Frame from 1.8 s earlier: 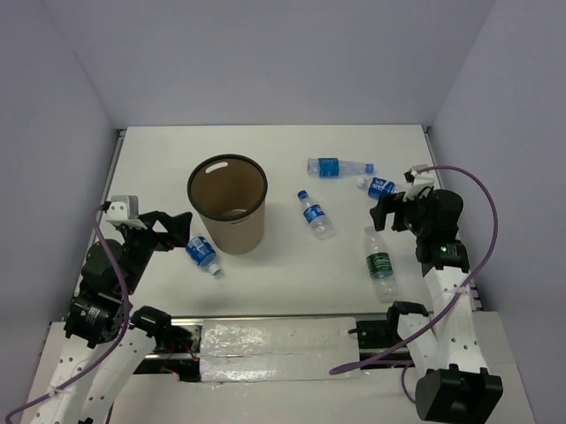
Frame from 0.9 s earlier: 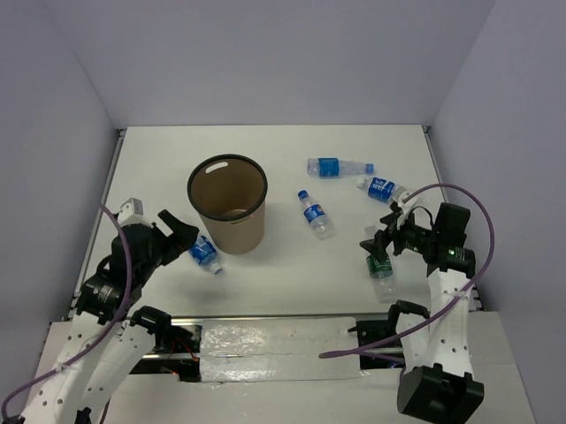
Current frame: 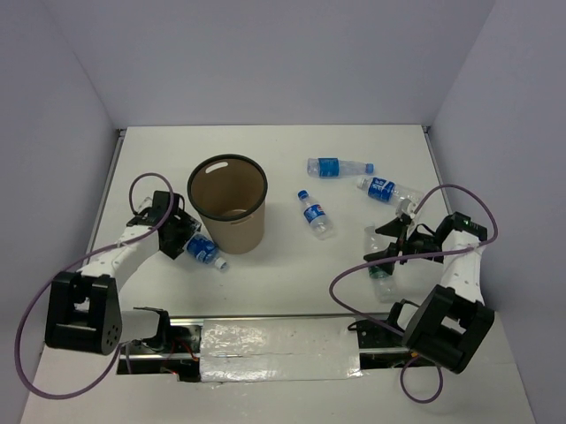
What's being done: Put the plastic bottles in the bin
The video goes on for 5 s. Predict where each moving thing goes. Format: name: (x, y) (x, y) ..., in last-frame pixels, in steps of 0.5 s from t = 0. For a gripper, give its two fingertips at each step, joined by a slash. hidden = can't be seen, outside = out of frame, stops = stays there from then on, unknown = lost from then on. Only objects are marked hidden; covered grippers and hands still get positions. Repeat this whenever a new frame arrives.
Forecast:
small blue-label bottle with white cap: (200, 248) (177, 237) (156, 187) (196, 158) (229, 179) (235, 201) stops
small blue-label bottle with blue cap: (316, 215) (316, 215) (316, 215) (316, 215) (316, 215) (316, 215) (316, 215) (315, 215) (318, 190) (291, 159) (231, 168)
robot's left gripper: (181, 249)/(196, 229) (172, 248)/(184, 230) (117, 192)/(132, 172) (199, 147)/(220, 143) (208, 162)/(236, 166) (201, 165)/(232, 172) (162, 201)/(195, 203) (146, 217)/(179, 216) stops
robot's right gripper: (364, 256)/(375, 231) (364, 257)/(376, 230) (366, 253)/(379, 225) (367, 251)/(381, 223) (368, 248)/(385, 223) (342, 232)/(361, 213) (306, 209)/(326, 196) (298, 217)/(318, 205) (308, 213)/(322, 204) (279, 155)/(293, 139) (215, 170)/(227, 155)

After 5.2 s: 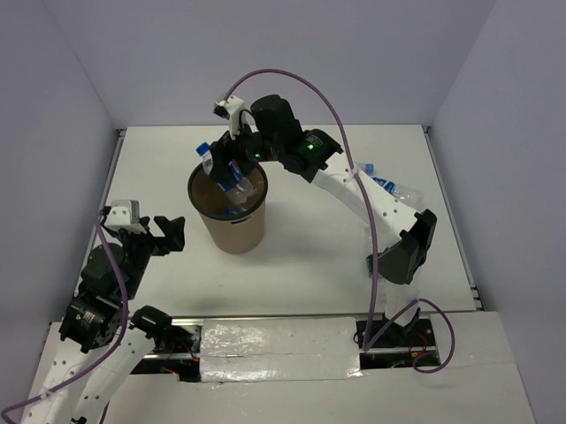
small blue-label bottle with blue cap: (225, 174) (222, 206) stops
green-label bottle: (379, 264) (379, 264) (379, 264) (390, 264) (392, 263) (353, 185) (251, 154) (210, 144) (211, 178) (221, 187) (222, 186)
robot's right gripper: (209, 178)/(227, 157) (242, 186)/(261, 161) (354, 219)/(380, 204) (369, 249)/(393, 239) (371, 254)/(382, 250) (327, 177)/(338, 164) (223, 148)/(230, 133) (186, 133)/(193, 122) (185, 164)/(196, 155) (215, 171)/(227, 150) (350, 161)/(370, 142)

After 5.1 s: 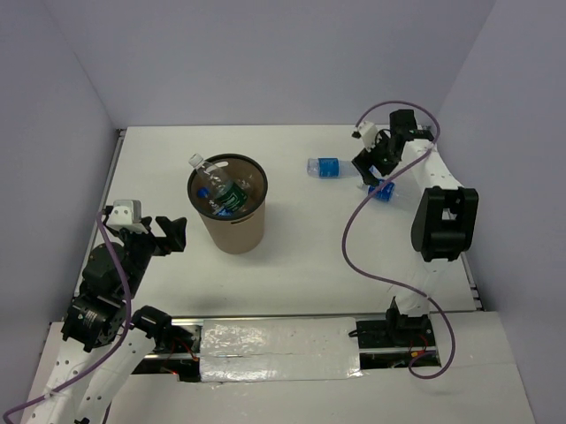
large blue-label bottle with white cap: (390, 193) (389, 193) (382, 193) (350, 202) (312, 215) (310, 216) (313, 221) (314, 226) (298, 210) (230, 157) (239, 164)
robot's left gripper: (151, 217)/(184, 217) (151, 217)/(184, 217) (158, 215)/(190, 218) (212, 199)/(227, 205) (278, 203)/(293, 215) (298, 194)/(316, 207) (296, 193)/(313, 206) (304, 188)/(311, 194) (293, 175)/(304, 181) (198, 116)/(215, 117) (236, 139)/(251, 141)
robot's right gripper: (364, 182)/(381, 163) (378, 200)/(391, 181) (375, 204)/(384, 190) (327, 208)/(327, 188) (304, 221)/(302, 205) (304, 221)/(301, 205) (307, 231)/(302, 215) (309, 234)/(303, 218) (311, 240)/(304, 212) (331, 239)/(332, 207) (340, 237)/(343, 207)

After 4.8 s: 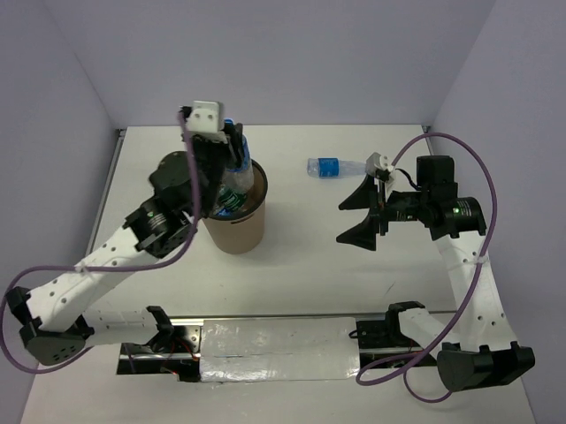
small blue-label bottle with blue cap: (220, 209) hidden hidden hidden hidden hidden (213, 246) (213, 246) (213, 246) (213, 246) hidden
green-label bottle: (222, 188) (223, 194) (229, 200) (228, 205) (220, 221) (215, 238) (218, 247) stops
large blue-label bottle with white cap: (237, 159) (242, 172) (248, 180) (246, 181) (237, 194) (230, 207) (219, 211) stops
light-blue-label bottle with blue cap: (339, 168) (339, 168) (339, 168) (339, 168) (339, 168) (339, 168) (339, 168) (339, 168) (336, 166) (339, 168) (338, 184)
tan bin with black rim: (228, 203) (230, 200) (239, 200) (237, 201) (227, 212) (220, 229) stops
robot's left gripper: (222, 121)/(239, 123) (231, 146)/(245, 147) (241, 152)/(254, 153) (230, 149)/(243, 149) (211, 156)/(239, 156) (209, 165)/(239, 166) (198, 139)/(232, 141) (176, 181)/(210, 186) (156, 214)/(190, 216) (150, 218)/(181, 219) (219, 211)/(238, 220)
robot's right gripper: (336, 237)/(339, 206) (342, 235)/(346, 207) (343, 231)/(347, 205) (343, 229)/(347, 205) (342, 225)/(346, 203) (342, 224)/(346, 202) (343, 209)/(351, 189) (354, 193)/(362, 168) (333, 171)/(334, 146) (333, 170)/(335, 159) (339, 190)/(341, 180)

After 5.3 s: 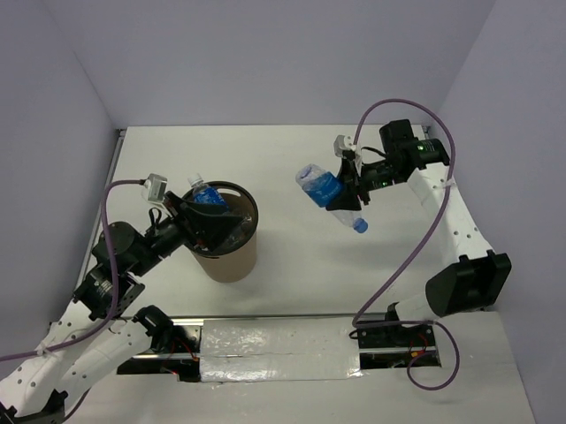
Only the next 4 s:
light-blue-label bottle with blue cap: (331, 197) (267, 179) (212, 159) (223, 179) (228, 187) stops
robot's left gripper: (226, 206)/(242, 216) (186, 208)/(207, 218) (161, 221)/(186, 226) (164, 222)/(189, 228) (169, 219)/(195, 224) (165, 217)/(192, 222) (163, 206)/(194, 212) (157, 205)/(191, 209) (164, 215)/(196, 218)
robot's right gripper: (325, 208)/(324, 196) (246, 178)/(242, 166) (204, 167)/(204, 160) (223, 193)/(224, 182) (231, 198)/(232, 166) (243, 196)/(248, 160) (314, 206)/(340, 179) (333, 225)/(363, 209) (339, 219)/(371, 208)

